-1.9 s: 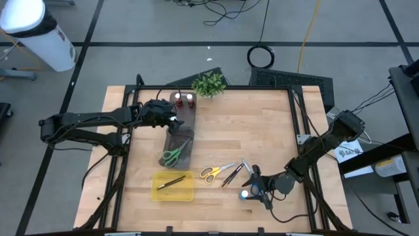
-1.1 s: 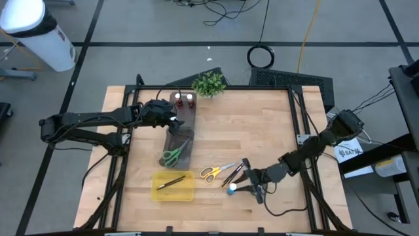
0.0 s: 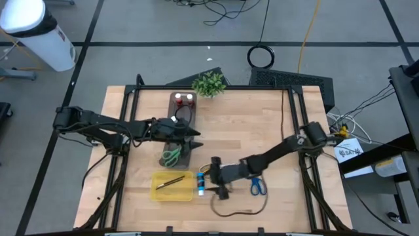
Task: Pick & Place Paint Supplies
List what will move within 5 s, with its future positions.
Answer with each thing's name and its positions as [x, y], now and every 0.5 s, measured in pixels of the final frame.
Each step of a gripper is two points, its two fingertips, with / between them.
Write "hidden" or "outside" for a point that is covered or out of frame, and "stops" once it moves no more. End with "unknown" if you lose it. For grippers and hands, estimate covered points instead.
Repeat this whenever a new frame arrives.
blue paint bottle: [200, 184] [201, 184] [202, 183] [206, 179] [214, 163] [217, 154] [216, 153] [213, 150] [202, 137] [190, 125] [187, 120]
yellow-handled scissors: [216, 170] hidden hidden [234, 161] stops
robot's left gripper: [201, 134]/[203, 144] [201, 136]/[203, 146] [201, 135]/[203, 146] [201, 135]/[203, 146] [204, 144]/[203, 157] [206, 143]/[206, 156] [209, 144]/[210, 156] [210, 148]/[210, 153] [192, 125]/[193, 130] [182, 111]/[185, 114] [185, 120]/[188, 123]
robot's right gripper: [205, 189]/[203, 176] [207, 193]/[198, 178] [210, 190]/[203, 176] [210, 182]/[208, 177] [219, 162]/[219, 157] [216, 157]/[217, 152] [216, 156]/[216, 151] [216, 156]/[217, 151] [219, 158]/[221, 146] stops

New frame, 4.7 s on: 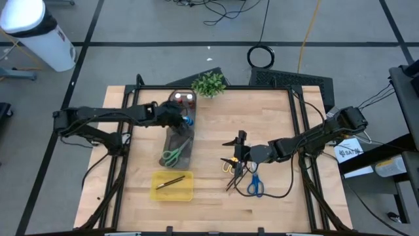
robot's left gripper: [184, 116]/[187, 119] [185, 120]/[188, 123] [188, 120]/[192, 124] [188, 118]/[196, 127] [192, 121]/[196, 133] [190, 131]/[191, 147] [190, 129]/[193, 146] stops
robot's right gripper: [220, 158]/[222, 145] [220, 158]/[221, 145] [220, 157]/[221, 145] [220, 158]/[222, 145] [224, 164]/[224, 152] [264, 193]/[263, 184] [261, 197]/[260, 192] [236, 189]/[234, 183] [231, 198]/[228, 191] [234, 191]/[232, 188] [235, 188]/[235, 188]

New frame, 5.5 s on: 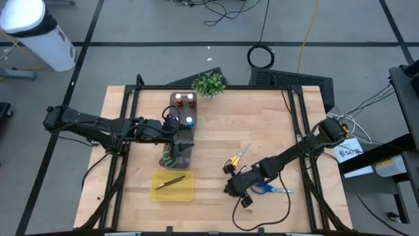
robot's left gripper: [191, 128]/[195, 144] [193, 133]/[197, 147] [213, 154]/[210, 171] [215, 168]/[210, 187] [230, 169]/[227, 188] [232, 181]/[231, 185] [199, 183]/[198, 184] [168, 188]/[168, 189] [168, 186]/[168, 189] [171, 184]/[171, 193] [204, 186]/[202, 196]
robot's right gripper: [224, 192]/[224, 192] [216, 195]/[216, 195] [215, 192]/[215, 192] [216, 192]/[216, 192] [216, 192]/[216, 192] [216, 190]/[216, 190] [222, 188]/[222, 187] stops

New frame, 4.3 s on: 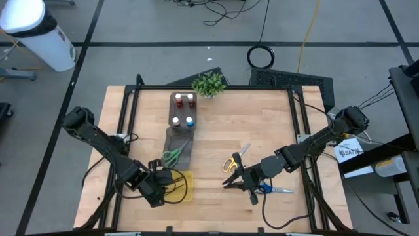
blue-handled scissors: [270, 189] [270, 189] [270, 189] [270, 189] [270, 187] [262, 177] [250, 170] [247, 171] stops
robot's left gripper: [167, 182]/[168, 189] [192, 183]/[191, 193] [215, 183]/[214, 193] [215, 178]/[215, 187] [216, 174]/[216, 183] [217, 169]/[217, 178] stops
robot's right gripper: [224, 188]/[223, 185] [225, 188]/[224, 185] [227, 187]/[226, 185] [230, 181]/[228, 173] [267, 199]/[266, 190] [262, 183]/[262, 178] [242, 176]/[241, 170] [240, 174]/[240, 173] [236, 186]/[234, 179] [235, 185]/[233, 176] [237, 181]/[236, 176]

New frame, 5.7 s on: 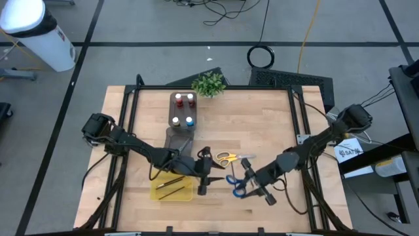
blue-handled scissors: [247, 180] [240, 181] [238, 179] [234, 178] [216, 182] [192, 171] [180, 153] [179, 148] stops
robot's left gripper: [225, 169]/[225, 179] [229, 168]/[228, 178] [228, 177]/[228, 179] [228, 176]/[228, 178] [217, 190]/[216, 192] [190, 159]/[190, 161] [180, 143]/[181, 144] [177, 141]/[178, 142] [177, 140]/[179, 142] [175, 138]/[182, 143] [189, 144]/[195, 153]
robot's right gripper: [240, 197]/[236, 191] [231, 196]/[228, 190] [227, 190]/[224, 182] [222, 176]/[221, 169] [226, 187]/[222, 175] [224, 185]/[221, 173] [224, 185]/[221, 174] [224, 185]/[221, 174] [224, 185]/[221, 174] [224, 185]/[221, 175] [225, 170]/[224, 160]

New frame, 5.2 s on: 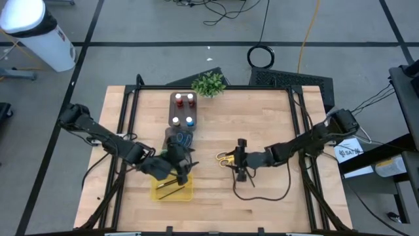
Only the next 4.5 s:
yellow-handled scissors: [233, 158] [233, 158] [231, 156] [229, 152] [222, 158] [210, 177] [209, 180] hidden hidden [207, 170]
black paintbrush with silver ferrule: [248, 174] [249, 175] [250, 181] [247, 187] [246, 189] [246, 189] [248, 188] [251, 191] [253, 194] [255, 199]
thin brown paintbrush: [234, 176] [234, 176] [233, 178] [232, 180] [230, 180] [220, 184] [215, 186] hidden hidden hidden
robot's left gripper: [195, 150]/[199, 162] [196, 148]/[200, 160] [196, 149]/[200, 161] [196, 149]/[200, 161] [201, 149]/[204, 161] [226, 154]/[228, 167] [223, 159]/[224, 171] [208, 169]/[206, 184] [204, 174]/[201, 190] [205, 173]/[202, 189]
robot's right gripper: [224, 164]/[225, 154] [221, 161]/[220, 153] [228, 157]/[228, 155] [220, 155]/[220, 152] [219, 152]/[219, 149] [223, 153]/[223, 153] [224, 161]/[223, 159] [208, 189]/[205, 176] [200, 192]/[197, 182] [199, 191]/[197, 184]

